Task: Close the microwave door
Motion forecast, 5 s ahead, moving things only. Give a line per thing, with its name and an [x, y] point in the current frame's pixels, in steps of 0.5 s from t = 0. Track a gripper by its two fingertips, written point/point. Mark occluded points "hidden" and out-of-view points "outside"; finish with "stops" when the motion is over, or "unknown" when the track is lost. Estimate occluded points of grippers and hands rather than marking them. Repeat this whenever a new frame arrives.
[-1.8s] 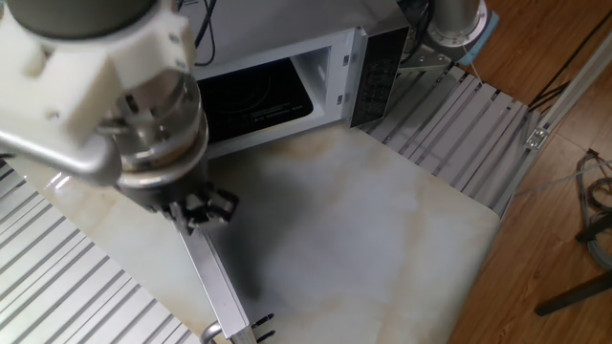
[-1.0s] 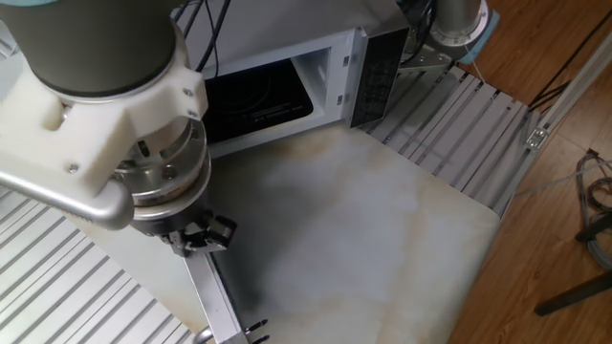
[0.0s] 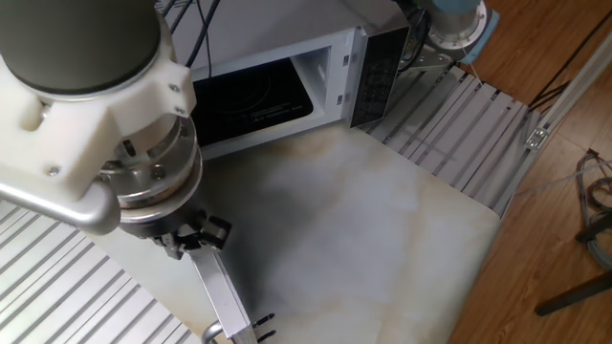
microwave door: [194, 241] [194, 241] [197, 239] [204, 235] [218, 223] [231, 211] [242, 196] [250, 185] stops
gripper: [179, 243]/[178, 243] [181, 255]/[180, 255] [182, 265]/[181, 264] [202, 260]/[201, 260] [222, 241]/[221, 241] [239, 219]/[238, 219] [255, 204]/[254, 203] [267, 214]/[266, 213] [276, 230]/[275, 229] [276, 239]/[275, 238] [276, 243]/[275, 242]

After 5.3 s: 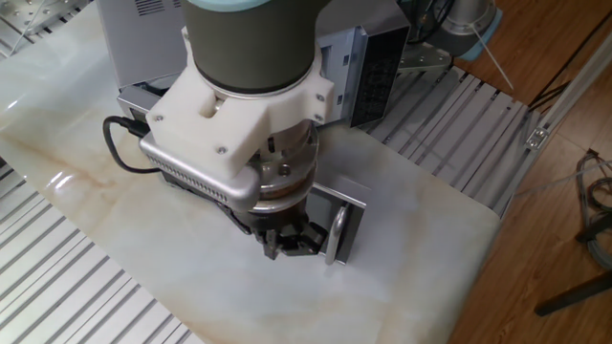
microwave door: [250, 185] [250, 185] [250, 185] [250, 185] [250, 184] [252, 177] [255, 170] stops
gripper: [275, 248]/[275, 248] [288, 244]/[287, 243] [301, 236]/[300, 236] [306, 219]/[305, 219] [301, 200]/[301, 200] [295, 180]/[294, 180] [289, 170]/[288, 170] [296, 191]/[295, 190] [312, 200]/[311, 199] [303, 200]/[302, 200] [297, 206]/[296, 205]

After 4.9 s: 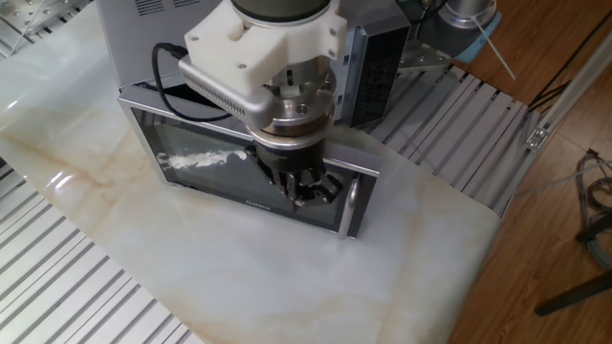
microwave door: [255, 169] [255, 169] [255, 169] [255, 169] [255, 169] [258, 155] [259, 140] [258, 132] stops
gripper: [297, 204]/[296, 203] [300, 209]/[299, 208] [303, 201]/[302, 200] [300, 196]/[299, 196] [308, 177]/[307, 177] [308, 155]/[307, 155] [301, 133]/[301, 133] [294, 122]/[294, 122] [288, 118]/[287, 118] [295, 123]/[294, 123] [322, 147]/[322, 147]

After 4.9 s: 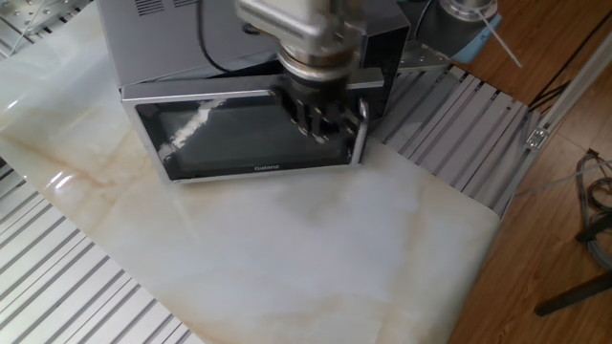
microwave door: [257, 127] [257, 127] [257, 127] [257, 127] [257, 127] [257, 127] [255, 121] [252, 114] [251, 111] stops
gripper: [316, 143]/[316, 143] [326, 157]/[325, 157] [304, 141]/[304, 140] [295, 131]/[295, 131] [293, 128]/[293, 127] [299, 130]/[298, 130] [296, 120]/[296, 120] [288, 110]/[287, 109] [270, 100]/[269, 99] [265, 99]/[264, 99] [269, 103]/[268, 103]

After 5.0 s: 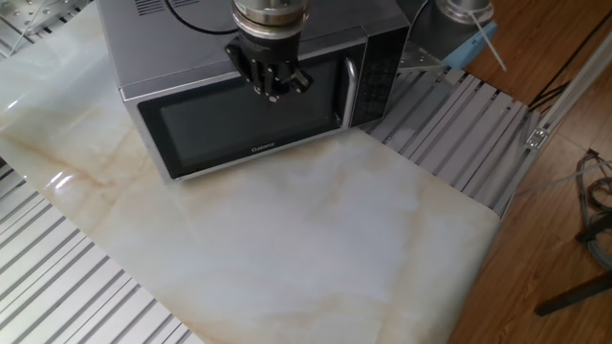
gripper: [269, 103]/[268, 102] [235, 106]/[234, 105] [171, 101]/[170, 100] [132, 91]/[131, 90] [125, 85]/[125, 84] [141, 81]/[141, 81] [174, 100]/[173, 99] [198, 119]/[198, 118] [204, 126]/[204, 126] stops

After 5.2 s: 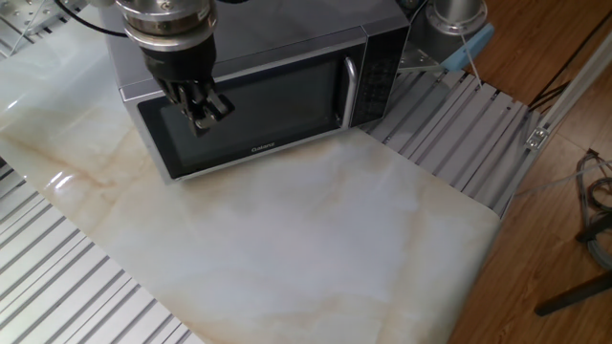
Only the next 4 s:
gripper: [201, 128]/[201, 128] [208, 123]/[208, 123] [212, 125]/[211, 125] [233, 131]/[233, 131] [236, 128]/[235, 128] [245, 135]/[245, 134] [254, 139]/[253, 138] stops

